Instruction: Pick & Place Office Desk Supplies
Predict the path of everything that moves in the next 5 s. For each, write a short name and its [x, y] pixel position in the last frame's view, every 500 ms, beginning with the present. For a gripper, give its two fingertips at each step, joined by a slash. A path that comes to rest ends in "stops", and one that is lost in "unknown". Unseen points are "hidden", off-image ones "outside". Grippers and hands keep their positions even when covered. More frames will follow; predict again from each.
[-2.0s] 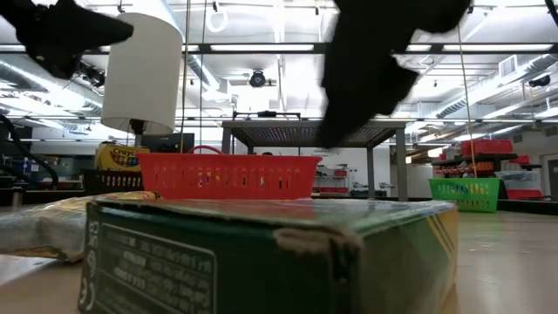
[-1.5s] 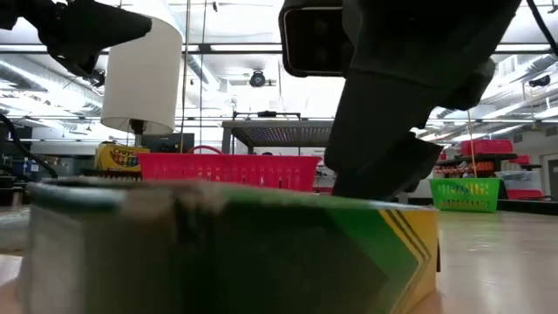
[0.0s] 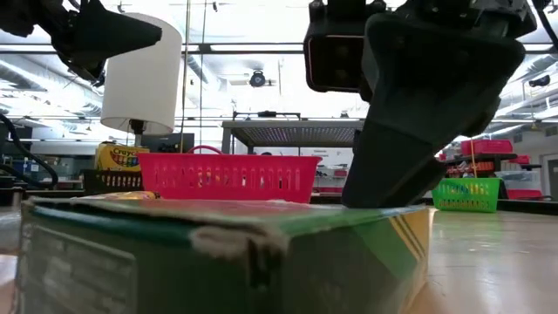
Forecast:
green and blue Crayola box: [225, 262] [271, 233] [317, 205] [312, 152] [303, 107] [312, 103] [324, 120] [326, 121] [329, 124] [323, 127] [315, 129]
robot's left gripper: [161, 34]/outside [168, 39]/outside [174, 42]/outside [187, 36]/outside [208, 42]/outside [234, 47]/outside [271, 26]/outside [277, 31]/outside [292, 95]/[291, 25] [297, 100]/[300, 31] [305, 118]/[306, 58]
robot's right gripper: [364, 214]/[356, 244] [371, 219]/[369, 221] [380, 171]/[380, 171] [347, 65]/[347, 65] [334, 37]/[334, 37] [337, 35]/[337, 35] [341, 56]/[341, 56] [340, 57]/[340, 57] [338, 65]/[338, 65] [332, 70]/[332, 70] [324, 71]/[324, 71]

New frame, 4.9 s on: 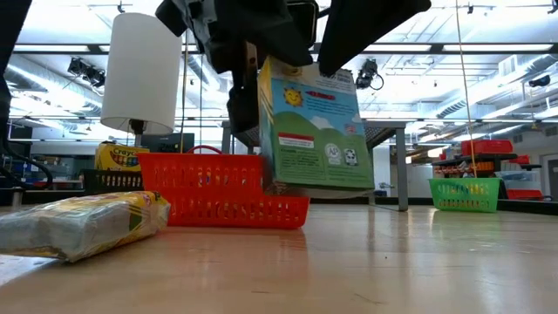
green and blue Crayola box: [315, 128] [320, 130] [314, 133] [284, 97] [219, 88] [166, 120] [140, 147] [127, 160] [116, 167] stops
robot's left gripper: [301, 124]/[303, 60] [307, 104]/[307, 86] [306, 105]/[306, 87] [283, 73]/[282, 60] [217, 61]/[217, 55] [161, 109]/[164, 110] [141, 133]/[144, 135] [128, 152]/[131, 154] [123, 150]/[134, 160] [129, 123]/[143, 128] [161, 66]/[181, 31]
robot's right gripper: [324, 71]/[324, 71] [319, 68]/[319, 68] [323, 69]/[311, 63] outside outside/[475, 151] outside/[482, 251] outside/[488, 236] [532, 90]/[440, 118] [529, 65]/[438, 100] [529, 64]/[438, 100] [521, 69]/[435, 104]

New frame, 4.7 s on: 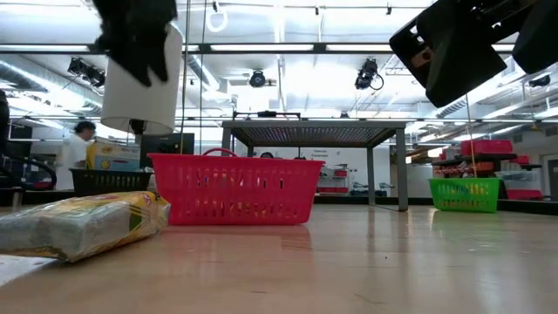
yellow and white plastic-wrapped pack: [80, 226] [80, 226] [80, 226] [80, 226] [80, 226] [71, 222] [58, 172] [111, 89] [114, 113] [117, 137] [120, 160]
robot's left gripper: [151, 88]/[166, 84] [122, 99]/[151, 59] [88, 170]/[152, 99] [84, 187]/[142, 154] [98, 201]/[156, 181] [78, 230]/[116, 224] [80, 173]/[90, 169] [126, 91]/[133, 89] [170, 112]/[177, 113] [148, 132]/[154, 134] [130, 154]/[137, 155]
robot's right gripper: [523, 66]/[435, 101] [541, 81]/[448, 112] outside/[527, 158] outside outside outside outside outside/[518, 101] outside/[497, 105] outside/[508, 107] outside/[502, 110]

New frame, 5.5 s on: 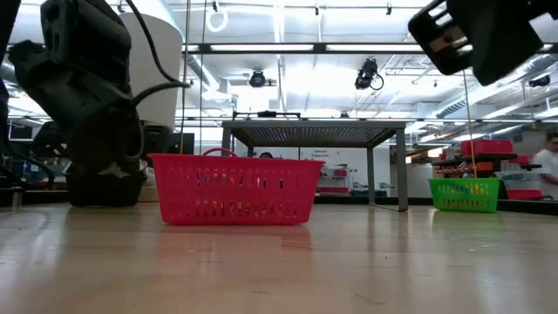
yellow and white plastic-wrapped pack: [120, 171] [125, 168] [127, 167] [127, 167] [127, 167] [127, 167] [127, 167] [127, 167] [128, 168] [131, 170] [133, 172]
robot's left gripper: [122, 173]/[136, 173] [128, 154]/[142, 155] [133, 140]/[153, 140] [142, 116]/[162, 114] [181, 102]/[184, 101] [169, 146]/[170, 146] [155, 158]/[155, 158] [131, 153]/[131, 153] [120, 160]/[120, 160] [110, 172]/[110, 172] [184, 64]/[184, 64]
robot's right gripper: outside/[481, 83] outside/[459, 20] outside/[465, 14] outside/[463, 8] outside outside outside outside outside outside outside

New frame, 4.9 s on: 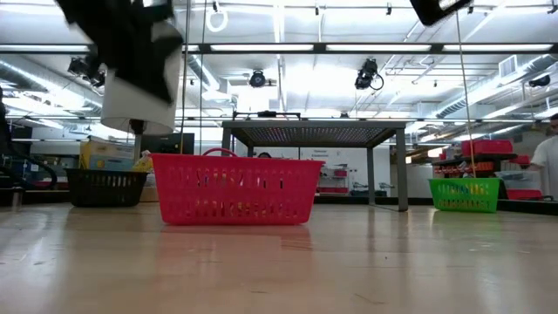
robot's left gripper: [170, 106]/[170, 106] outside outside outside [75, 15]/[74, 15] [103, 23]/[103, 22] [145, 53]/[145, 53] [152, 54]/[152, 53] [155, 38]/[155, 38] stops
robot's right gripper: outside outside outside outside outside outside [453, 73]/[453, 74] [440, 86]/[446, 93] [422, 84]/[416, 92] [390, 29]/[386, 40] [438, 140]/[440, 141]

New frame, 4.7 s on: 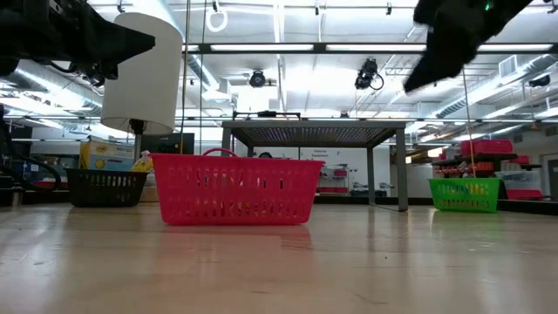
green plastic basket: [465, 194] [465, 194] [465, 194] [465, 194] [465, 194] [468, 194] [480, 194] [491, 195] stops
robot's right gripper: [400, 82]/[400, 88] [445, 156]/[448, 156] [457, 177]/[459, 175] [456, 184]/[457, 182] [459, 184]/[460, 182] [463, 183]/[463, 183] [480, 183]/[480, 183] [497, 182]/[495, 182] [487, 183]/[482, 181] [495, 183]/[490, 182] [508, 182]/[492, 175]

